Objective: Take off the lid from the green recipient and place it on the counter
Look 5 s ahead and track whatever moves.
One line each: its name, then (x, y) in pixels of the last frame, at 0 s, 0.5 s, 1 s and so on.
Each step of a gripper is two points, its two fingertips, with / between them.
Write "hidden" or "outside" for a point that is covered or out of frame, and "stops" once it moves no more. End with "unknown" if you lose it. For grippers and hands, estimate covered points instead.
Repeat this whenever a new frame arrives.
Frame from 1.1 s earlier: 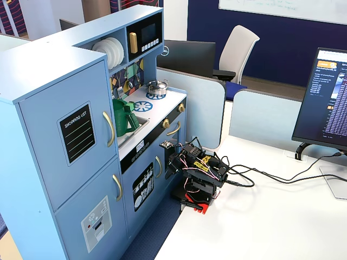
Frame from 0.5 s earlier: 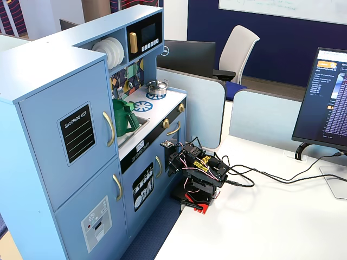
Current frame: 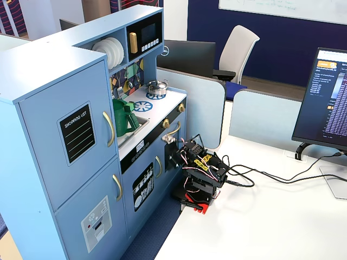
green lid: (120, 105) (120, 105) (120, 105) (120, 105) (120, 105) (120, 105) (120, 104) (121, 103) (125, 100) (134, 99) (144, 98)
black robot gripper: (165, 171)/(167, 168) (155, 150)/(160, 145) (145, 130)/(154, 122) (137, 114)/(147, 104) (131, 113)/(141, 103) (125, 113)/(134, 102) (123, 111)/(130, 102) (124, 108)/(130, 101) (128, 105)/(135, 99) (139, 103)/(145, 98) (149, 101)/(155, 98)

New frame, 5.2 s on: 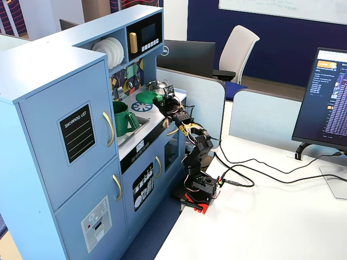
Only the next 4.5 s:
green lid: (148, 97) (147, 103) (146, 107) stops
black robot gripper: (153, 100)/(159, 97) (151, 105)/(158, 102) (149, 108)/(158, 105) (147, 107)/(160, 104) (157, 119)/(168, 114) (162, 150)/(168, 147) (152, 168)/(154, 166) (161, 175)/(163, 174) (164, 179)/(167, 178) (165, 180)/(167, 179)

